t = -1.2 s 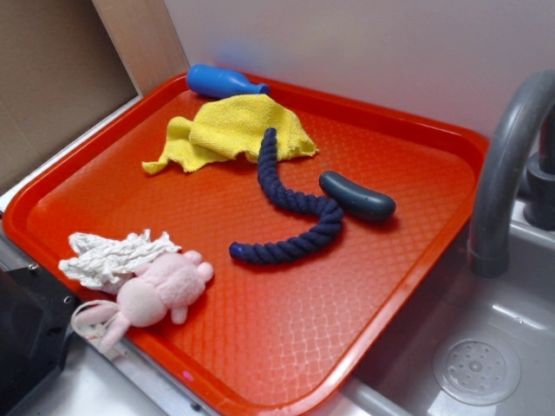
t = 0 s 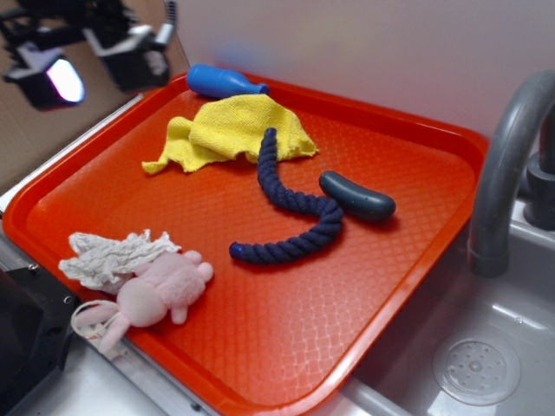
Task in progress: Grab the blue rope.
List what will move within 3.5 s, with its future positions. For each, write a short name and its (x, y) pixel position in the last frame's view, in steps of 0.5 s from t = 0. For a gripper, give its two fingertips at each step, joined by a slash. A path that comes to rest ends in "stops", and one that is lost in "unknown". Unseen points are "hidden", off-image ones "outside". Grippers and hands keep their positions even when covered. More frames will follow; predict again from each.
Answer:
dark blue rope: (295, 208) (295, 208) (295, 208) (296, 208) (298, 207) (300, 207) (278, 211) (215, 198)
robot's right gripper: (79, 97)/(149, 83) (168, 126)/(235, 105) (225, 165)/(289, 153) (269, 178)/(330, 164) (274, 179)/(321, 169) (278, 178)/(310, 173) (254, 167)/(283, 168) (189, 112)/(216, 117)

